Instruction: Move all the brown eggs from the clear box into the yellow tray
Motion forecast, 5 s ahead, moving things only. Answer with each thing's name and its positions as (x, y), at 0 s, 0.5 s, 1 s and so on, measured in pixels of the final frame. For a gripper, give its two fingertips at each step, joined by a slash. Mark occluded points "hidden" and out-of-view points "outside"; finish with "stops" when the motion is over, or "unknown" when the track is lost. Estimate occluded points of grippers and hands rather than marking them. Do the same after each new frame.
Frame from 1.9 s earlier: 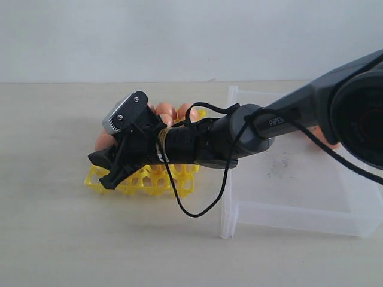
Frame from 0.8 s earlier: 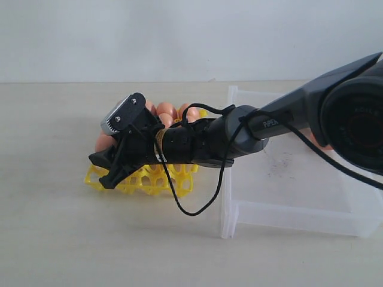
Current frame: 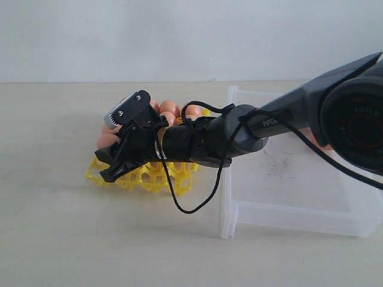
brown egg: (325, 139) (325, 139) (325, 139) (325, 139) (325, 139) (325, 139) (325, 139) (324, 141) (324, 143) (305, 110) (221, 99)
robot's right gripper: (101, 155)/(117, 140) (101, 153)/(119, 138) (109, 146)/(128, 132) (119, 108)/(141, 96) (260, 57)/(260, 57) (340, 119)/(340, 119) (315, 132)/(334, 119) (310, 141)/(327, 129) (308, 145)/(325, 137) (286, 102)/(305, 99) (207, 95)/(222, 87)

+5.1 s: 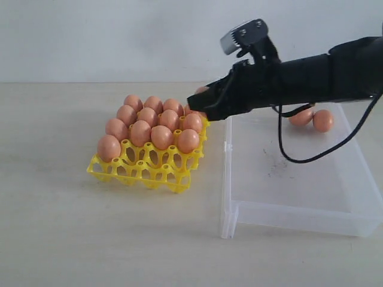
brown egg: (204, 97) (171, 100) hidden hidden hidden hidden hidden (118, 126) (121, 133) (125, 140) (129, 146)
robot's right gripper: (189, 103)/(204, 92) (160, 106)/(176, 90) (290, 49)/(312, 29) (265, 59)/(287, 42) (121, 87)/(143, 77) (174, 85)/(194, 72) (118, 102)/(138, 88) (107, 128)/(124, 114) (109, 143)/(125, 129) (112, 140)/(127, 128) (114, 149)/(130, 135)

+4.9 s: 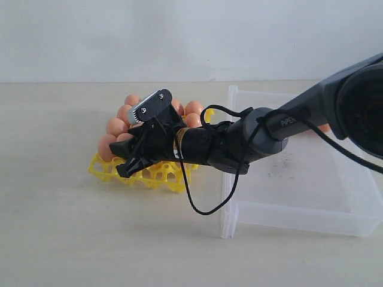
brown egg: (127, 146) (136, 146) stops
brown egg: hidden (301, 116) (301, 116) (301, 116) (302, 116) (300, 117) (302, 118) (299, 118) (296, 105) (293, 91) (260, 95)
robot's right gripper: (114, 148)/(129, 135) (118, 131)/(141, 119) (248, 79)/(248, 79) (313, 92)/(313, 92) (289, 111)/(316, 110) (284, 115)/(311, 115) (286, 111)/(314, 110) (286, 119)/(307, 118) (269, 105)/(288, 103) (271, 74)/(292, 72) (226, 71)/(245, 66)

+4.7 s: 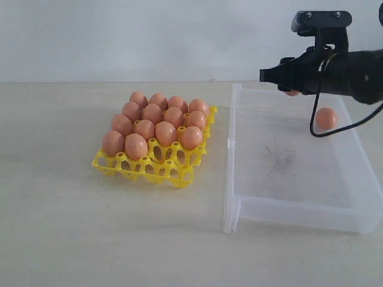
brown egg: (291, 85) (238, 101) (185, 116) (151, 129) (150, 137) (150, 143) hidden (159, 151) stops
robot's right gripper: (274, 76)/(295, 74) (193, 64)/(209, 56) (149, 130)/(162, 114) (138, 135)/(150, 121) (136, 145)/(147, 132) (135, 145)/(147, 132) (130, 145)/(147, 129) (133, 118)/(137, 115) (227, 64)/(227, 64) (364, 82)/(364, 82) (332, 106)/(332, 106)

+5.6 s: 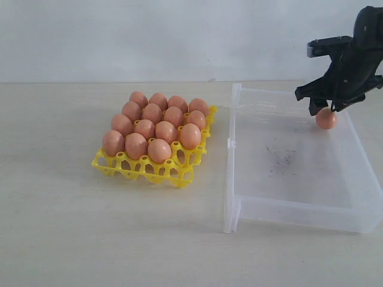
brown egg: (326, 118) (305, 119) (305, 120) (302, 104) (293, 84) (269, 56) (259, 36) (249, 17) hidden hidden hidden
robot's right gripper: (312, 111)/(335, 107) (290, 123)/(311, 117) (291, 123)/(309, 118) (272, 101)/(290, 98) (281, 83)/(301, 80) (236, 47)/(257, 39) (179, 59)/(200, 49) (205, 49)/(227, 34) (301, 30)/(328, 11) (158, 97)/(180, 85) (212, 85)/(234, 73)

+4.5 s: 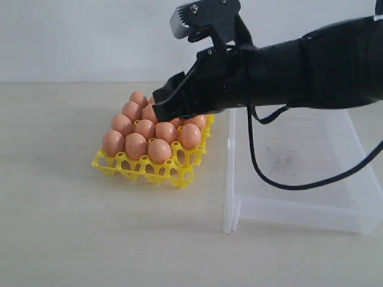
brown egg: hidden hidden (169, 89) (183, 114) (185, 136) (183, 138) (180, 141) (178, 144) hidden (188, 152) (188, 152)
robot's right gripper: (158, 97)/(180, 85) (212, 85)/(234, 73) (153, 81)/(174, 69) (169, 113)/(183, 104) (171, 140)/(183, 130) (171, 141)/(182, 131) (166, 144)/(177, 132) (165, 146)/(177, 135) (161, 148)/(178, 133) (160, 116)/(175, 104) (262, 57)/(262, 57)

